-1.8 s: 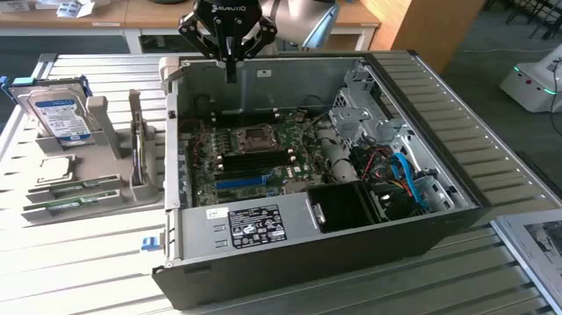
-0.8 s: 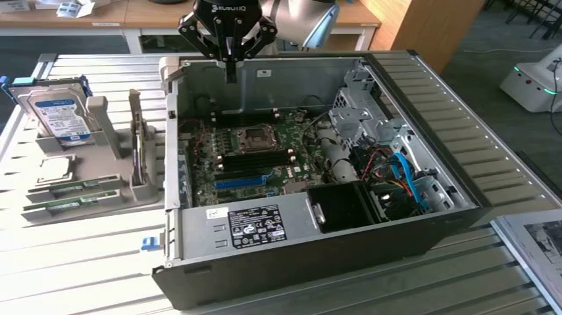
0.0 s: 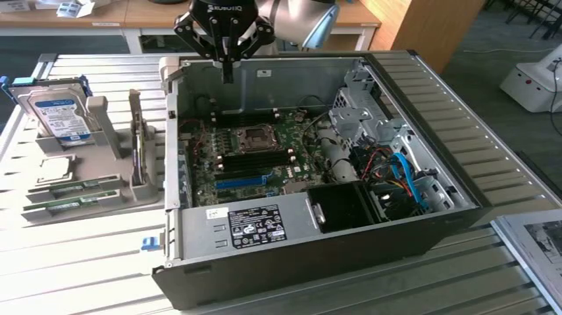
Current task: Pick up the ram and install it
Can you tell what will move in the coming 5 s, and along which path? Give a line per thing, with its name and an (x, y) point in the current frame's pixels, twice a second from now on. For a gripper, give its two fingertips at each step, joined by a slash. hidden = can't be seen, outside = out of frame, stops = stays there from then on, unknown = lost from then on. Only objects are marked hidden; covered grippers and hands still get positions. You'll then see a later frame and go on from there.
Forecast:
black two-finger gripper: (226, 81)/(231, 81) (221, 81)/(227, 81) (218, 82)/(223, 82) (213, 82)/(219, 82) (209, 82)/(214, 82) (204, 82)/(209, 82) (198, 83)/(204, 83) (193, 83)/(198, 83) (187, 83)/(193, 83) (180, 84)/(186, 83) (174, 84)/(179, 83)

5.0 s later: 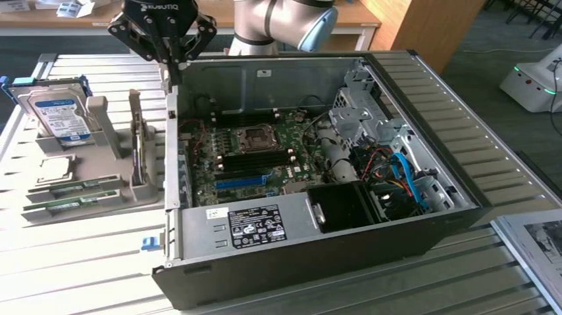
black two-finger gripper: (174, 84)/(179, 83) (166, 85)/(172, 84) (158, 85)/(164, 84) (150, 85)/(156, 85) (143, 86)/(149, 85) (136, 86)/(142, 86) (129, 86)/(135, 86) (122, 87)/(128, 86) (114, 87)/(120, 86) (105, 88)/(112, 87) (97, 88)/(104, 88)

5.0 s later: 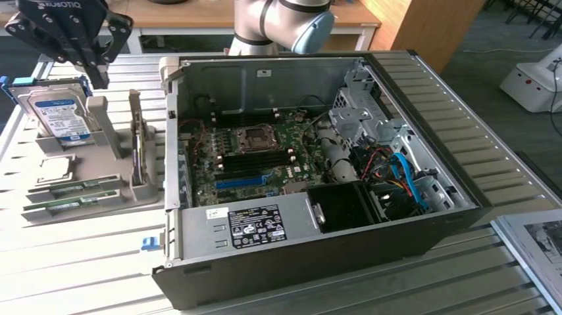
black two-finger gripper: (97, 88)/(104, 88) (89, 88)/(95, 88) (81, 89)/(87, 88) (73, 89)/(79, 88) (65, 90)/(72, 89) (58, 90)/(64, 90) (50, 90)/(56, 90) (44, 91)/(50, 90) (36, 91)/(42, 91) (30, 91)/(36, 91) (26, 92)/(32, 91)

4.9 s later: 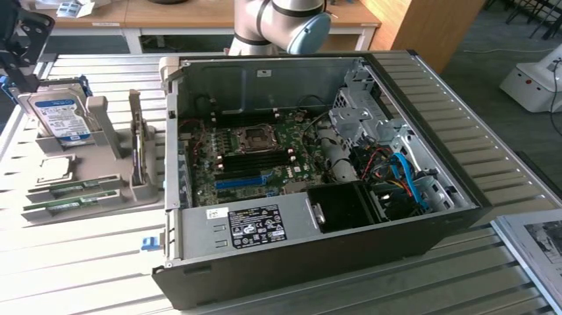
black two-finger gripper: (26, 92)/(32, 91) (25, 92)/(31, 91) (24, 92)/(30, 92) (22, 93)/(29, 92) (22, 93)/(28, 93) (21, 94)/(27, 94) (21, 96)/(27, 95) (20, 97)/(26, 96) (20, 99)/(26, 98) stops

